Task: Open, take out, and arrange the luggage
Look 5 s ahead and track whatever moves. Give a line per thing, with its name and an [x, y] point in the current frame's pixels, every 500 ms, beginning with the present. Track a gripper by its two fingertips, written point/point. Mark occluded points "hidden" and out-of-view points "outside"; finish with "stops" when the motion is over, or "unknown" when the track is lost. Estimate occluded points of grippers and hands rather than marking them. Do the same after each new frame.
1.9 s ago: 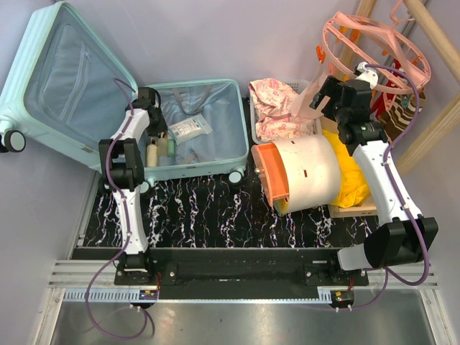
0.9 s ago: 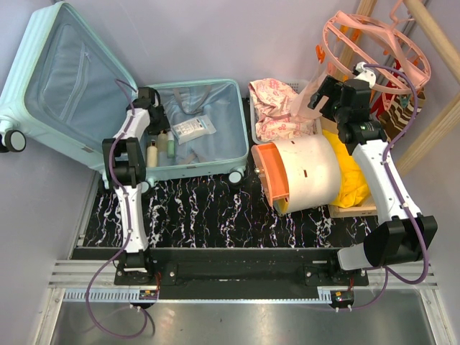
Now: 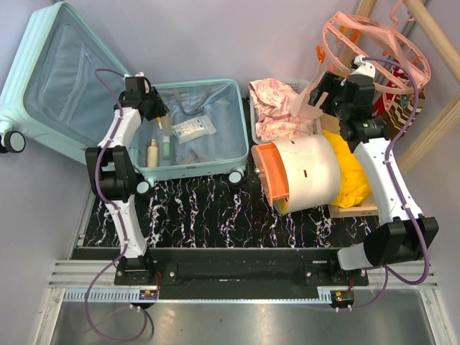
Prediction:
small frosted bottle with gold cap: [166, 124] [179, 120] [193, 117] [208, 115] [221, 117] [227, 120] [232, 123] [265, 149] [277, 164] [282, 173] [282, 169]
robot's left gripper: [160, 114]/[167, 111] [172, 101]/[177, 96] [189, 106]/[193, 99] [200, 104]/[204, 97] [211, 104]/[214, 98] [217, 107]/[221, 99] [202, 113]/[216, 98] [162, 137]/[183, 128] [176, 147]/[196, 144] [182, 148]/[201, 147] [184, 149]/[203, 148]
robot's right gripper: [312, 93]/[333, 101] [243, 82]/[266, 75] [206, 110]/[224, 103] [205, 115]/[223, 108] [208, 118]/[222, 113] [215, 119]/[222, 117] [222, 123]/[230, 121] [255, 144]/[264, 142] [268, 163]/[277, 160] [272, 167]/[281, 165] [269, 165]/[282, 162]

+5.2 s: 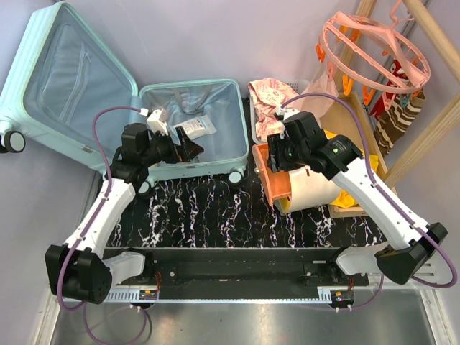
small frosted bottle with gold cap: [282, 167] [285, 178] [282, 194] [282, 194] [281, 192] [278, 187] stops
robot's left gripper: [184, 149]/[203, 149] [185, 149]/[204, 149] [191, 151]/[209, 152] [195, 155]/[213, 157] [194, 157]/[212, 159] [194, 157]/[212, 159] [174, 149]/[195, 149] [163, 139]/[185, 134] [156, 144]/[174, 136] [161, 141]/[173, 136] [163, 151]/[172, 148]
robot's right gripper: [269, 165]/[282, 161] [273, 159]/[287, 156] [277, 158]/[291, 155] [284, 195]/[292, 192] [278, 201]/[286, 199] [275, 189]/[283, 187] [278, 179]/[289, 176] [274, 135]/[292, 132] [294, 89]/[315, 93] [303, 85]/[324, 91] [303, 86]/[324, 93]

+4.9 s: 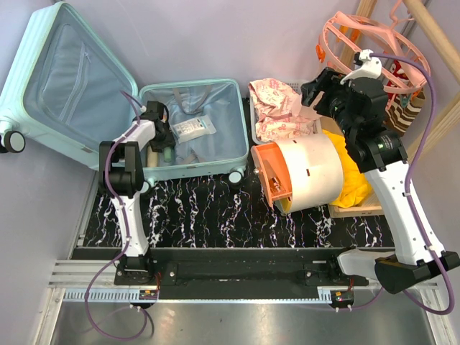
green bottle with white cap: [167, 149] [169, 145] [186, 124] [210, 114] [217, 113] [221, 115] [225, 117] [239, 123] [266, 151] [274, 160] [275, 155]
robot's left gripper: [162, 151]/[172, 148] [165, 151]/[171, 149] [174, 117]/[180, 114] [216, 114]/[219, 109] [219, 113]/[222, 107] [223, 115]/[225, 110] [222, 116]/[227, 109] [190, 117]/[206, 102] [174, 118]/[193, 104] [176, 120]/[195, 106] [178, 122]/[196, 108]
robot's right gripper: [304, 86]/[324, 92] [304, 88]/[325, 93] [263, 88]/[284, 85] [222, 111]/[238, 107] [218, 127]/[233, 124] [217, 125]/[228, 122] [222, 124]/[227, 123] [238, 127]/[244, 125] [268, 161]/[274, 160] [272, 169]/[279, 168] [273, 162]/[280, 161]

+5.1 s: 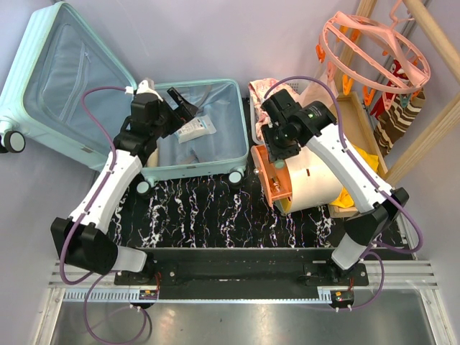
tall cream pump bottle: [152, 153] [152, 153] [152, 153] [152, 153] [152, 153] [158, 153] [168, 154] [170, 154] [174, 138] [200, 114] [227, 99]
robot's left gripper: [177, 122]/[196, 108] [178, 123]/[197, 109] [169, 123]/[191, 113] [145, 153]/[167, 148] [144, 158]/[166, 158] [151, 160]/[173, 162] [163, 160]/[182, 162] [167, 161]/[177, 162] [171, 144]/[181, 143] [198, 122]/[205, 119] [237, 109]/[239, 106]
robot's right gripper: [271, 160]/[281, 158] [270, 158]/[282, 155] [277, 154]/[291, 150] [269, 142]/[284, 138] [269, 128]/[284, 124] [267, 123]/[283, 119] [266, 121]/[282, 117] [266, 120]/[282, 116] [265, 119]/[280, 116] [253, 100]/[268, 98] [229, 92]/[240, 94]

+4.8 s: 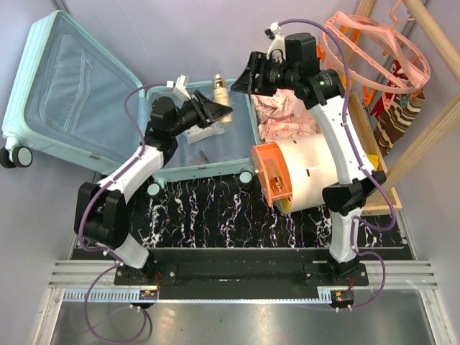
tall cream pump bottle: [222, 100] [233, 98] [244, 95] [255, 94] [265, 93] [275, 101] [277, 130] [272, 142] [274, 146] [275, 143] [273, 146]
robot's left gripper: [226, 111]/[230, 108] [241, 110]/[243, 107] [251, 108]/[253, 105] [251, 112]/[257, 106] [240, 116]/[250, 111] [222, 124]/[238, 121] [233, 131]/[249, 129] [241, 135]/[256, 135] [252, 142]/[265, 143] [250, 146]/[264, 145] [248, 146]/[263, 146]
robot's right gripper: [232, 88]/[244, 90] [228, 94]/[240, 97] [234, 91]/[243, 93] [237, 91]/[246, 93] [256, 78]/[265, 80] [273, 95]/[283, 96] [271, 126]/[282, 126] [265, 138]/[276, 138] [267, 139]/[279, 139] [270, 133]/[282, 132] [266, 139]/[278, 138]

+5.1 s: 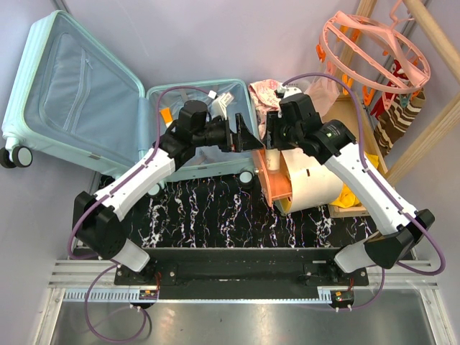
tall cream pump bottle: [272, 149] [276, 158] [277, 163] [277, 163] [275, 164] [274, 164] [274, 164] [275, 165] [275, 166] [277, 169] [277, 170]
robot's left gripper: [248, 146]/[263, 146] [253, 144]/[265, 145] [253, 144]/[265, 146] [256, 145]/[266, 147] [257, 145]/[267, 147] [257, 145]/[267, 146] [235, 142]/[250, 140] [228, 143]/[243, 140] stops
robot's right gripper: [266, 141]/[278, 139] [271, 151]/[283, 149] [272, 157]/[284, 155] [272, 157]/[284, 155] [271, 157]/[285, 155] [270, 155]/[285, 152] [264, 136]/[275, 135] [254, 123]/[262, 121] [254, 131]/[260, 130] [257, 142]/[262, 141] [251, 114]/[262, 112]

